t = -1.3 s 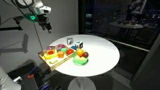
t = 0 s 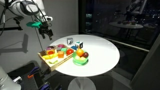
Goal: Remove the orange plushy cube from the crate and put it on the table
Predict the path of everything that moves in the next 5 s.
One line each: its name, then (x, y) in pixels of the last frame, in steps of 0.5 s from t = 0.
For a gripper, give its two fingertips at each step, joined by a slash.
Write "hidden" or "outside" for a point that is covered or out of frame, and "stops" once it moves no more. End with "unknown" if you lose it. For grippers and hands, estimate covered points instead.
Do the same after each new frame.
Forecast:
orange plush cube: (50, 51) (50, 51) (50, 51) (50, 51) (50, 51) (50, 51) (50, 51) (50, 50) (51, 46) (53, 42) (56, 39)
gripper: (51, 40)/(45, 39) (53, 43)/(45, 42) (53, 44)/(46, 43) (53, 45)/(45, 45) (55, 46)/(46, 46) (54, 48)/(46, 48) (54, 49)/(47, 49) (52, 48)/(48, 48) (52, 43)/(49, 43) (53, 39)/(50, 38) (57, 37)/(54, 37)

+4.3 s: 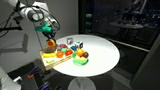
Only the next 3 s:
orange plush cube: (51, 43) (54, 40) (57, 40) (55, 42) (52, 43) stops
gripper: (52, 40)/(49, 40) (55, 37)/(52, 37) (58, 38)/(55, 37) (60, 39)/(54, 38) (61, 40)/(55, 39) (59, 42)/(53, 40) (60, 42)/(54, 40)

